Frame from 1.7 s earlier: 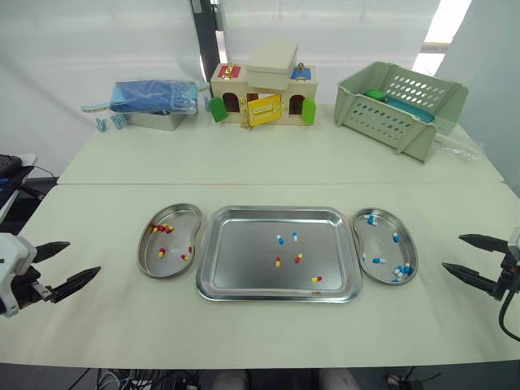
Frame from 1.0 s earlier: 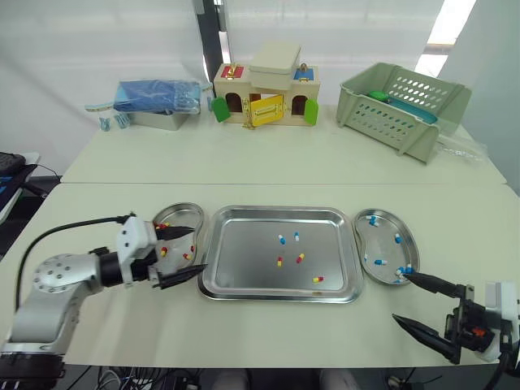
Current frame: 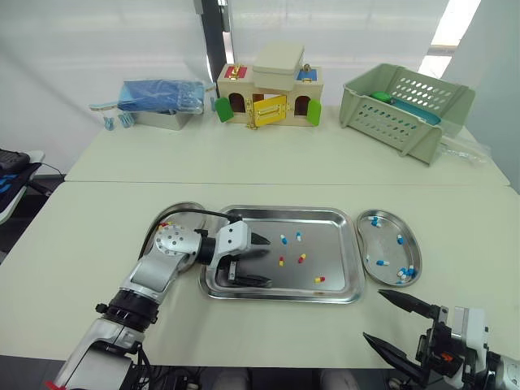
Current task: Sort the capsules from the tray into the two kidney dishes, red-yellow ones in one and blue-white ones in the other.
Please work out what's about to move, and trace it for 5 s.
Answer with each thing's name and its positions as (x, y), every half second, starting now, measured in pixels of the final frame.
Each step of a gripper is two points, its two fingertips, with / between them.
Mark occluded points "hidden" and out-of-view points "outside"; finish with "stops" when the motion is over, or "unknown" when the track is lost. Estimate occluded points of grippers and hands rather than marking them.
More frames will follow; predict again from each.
red-yellow capsule: (280, 261) (280, 261) (280, 261) (281, 261) (282, 263) (245, 243) (214, 240) (192, 251) (169, 261) (154, 263) (151, 266)
left gripper: (271, 243)/(271, 281) (277, 244)/(277, 278) (282, 247)/(282, 275) (283, 254)/(284, 270) (285, 257)/(285, 269) (248, 238)/(250, 248) (212, 226)/(221, 239) (183, 224)/(201, 241) (136, 218)/(165, 237) (59, 239)/(96, 254) (67, 237)/(102, 254)
right gripper: (378, 291)/(362, 332) (376, 287)/(359, 329) (374, 285)/(356, 326) (375, 286)/(357, 327) (375, 289)/(357, 329) (365, 287)/(352, 333) (361, 282)/(351, 330) (363, 278)/(355, 324) (388, 259)/(377, 299) (462, 236)/(441, 258) (467, 228)/(446, 249)

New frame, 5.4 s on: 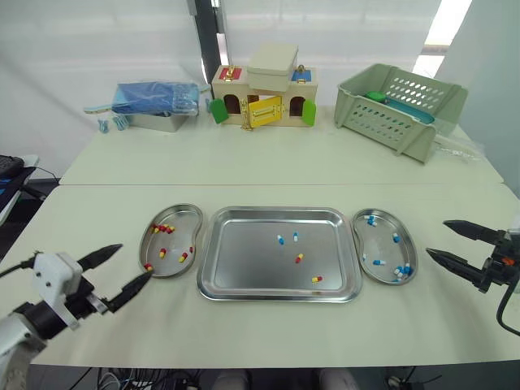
blue-white capsule: (283, 240) (283, 240) hidden hidden hidden (294, 244) (368, 248) (387, 254) (373, 255) (369, 254) (369, 254)
left gripper: (123, 245)/(154, 271) (181, 277)/(218, 311) (185, 284)/(221, 318) (187, 289)/(223, 323) (185, 291)/(221, 326) (196, 296)/(226, 337) (207, 295)/(233, 342) (209, 293)/(233, 340) (168, 275)/(195, 309) (107, 255)/(137, 279) (74, 247)/(105, 268)
right gripper: (443, 223)/(426, 249) (357, 219)/(345, 251) (308, 227)/(299, 254) (279, 233)/(273, 253) (279, 238)/(278, 245) (294, 242)/(293, 247) (368, 247)/(366, 252) (404, 238)/(391, 256) (433, 234)/(414, 259) (456, 237)/(438, 260) (463, 240)/(444, 262)

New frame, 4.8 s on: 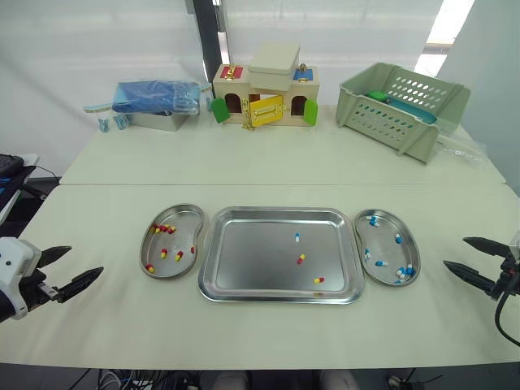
red-yellow capsule: (301, 258) (301, 258) (301, 258) (301, 258) (301, 258) (301, 258) (303, 259) (305, 261) (306, 262) (282, 253) (211, 234)
left gripper: (71, 247)/(104, 267) (77, 246)/(108, 267) (99, 238)/(127, 260) (179, 232)/(197, 263) (254, 235)/(266, 270) (285, 241)/(296, 275) (296, 248)/(305, 275) (302, 254)/(307, 270) (306, 259)/(308, 266) (281, 249)/(282, 256) (210, 232)/(212, 238)
right gripper: (463, 239)/(444, 261) (463, 242)/(443, 265) (451, 252)/(434, 278) (404, 279)/(392, 314) (390, 291)/(374, 329) (389, 296)/(369, 332) (389, 296)/(368, 332) (391, 296)/(368, 330) (392, 296)/(368, 329) (390, 290)/(370, 329) (383, 280)/(369, 322)

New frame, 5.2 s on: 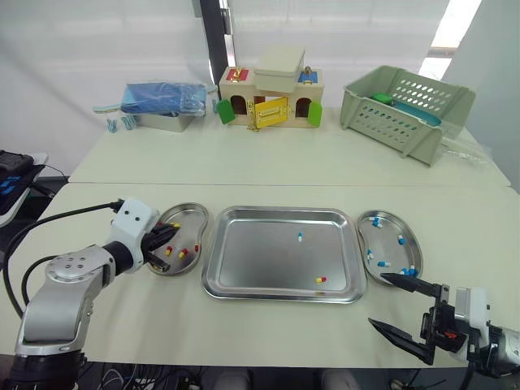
red-yellow capsule: (175, 225) (171, 237) (168, 249) (182, 250) stops
left gripper: (174, 224)/(177, 229) (167, 227)/(183, 236) (160, 229)/(189, 243) (72, 240)/(109, 253) (72, 244)/(109, 259) (157, 271)/(188, 298) (202, 295)/(232, 337) (208, 300)/(241, 340) (206, 297)/(240, 334) stops
right gripper: (380, 275)/(368, 319) (381, 271)/(369, 315) (382, 268)/(370, 311) (460, 241)/(438, 266) (476, 236)/(453, 258) (468, 233)/(446, 254) (419, 217)/(409, 248) (329, 214)/(326, 246) (301, 221)/(300, 248) (295, 230)/(294, 247) (303, 236)/(301, 243)

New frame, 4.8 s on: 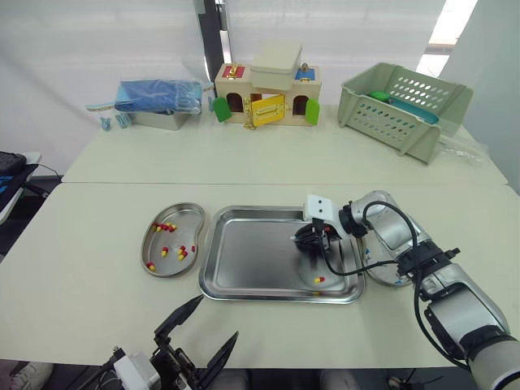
blue-white capsule: (295, 238) (313, 243) (364, 247) (392, 255) (389, 263) stops
left gripper: (204, 295)/(238, 331) (210, 297)/(242, 339) (225, 298)/(249, 348) (228, 296)/(250, 349) (182, 272)/(209, 315) (99, 239)/(131, 267) (90, 229)/(119, 254) (191, 224)/(203, 259) (277, 231)/(280, 270) (305, 242)/(308, 277) (314, 253)/(319, 284)
right gripper: (296, 235)/(294, 241) (314, 239)/(312, 245) (365, 241)/(361, 248) (399, 239)/(391, 254) (426, 239)/(413, 265) (461, 246)/(447, 272) (452, 261)/(442, 293) (405, 283)/(398, 325) (383, 289)/(367, 331) (385, 293)/(365, 331) (385, 294)/(363, 331)

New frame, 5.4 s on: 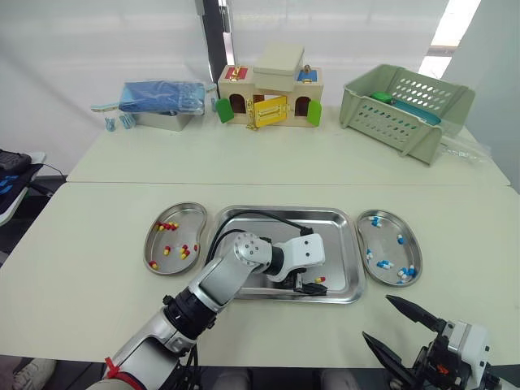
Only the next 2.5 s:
left gripper: (322, 262)/(327, 289) (326, 279)/(327, 284) (304, 254)/(305, 260) (240, 215)/(243, 220) (185, 224)/(191, 227) (175, 218)/(199, 228)
right gripper: (385, 296)/(362, 331) (386, 296)/(362, 331) (380, 293)/(359, 332) (364, 283)/(352, 330) (362, 274)/(354, 320) (364, 272)/(356, 315)

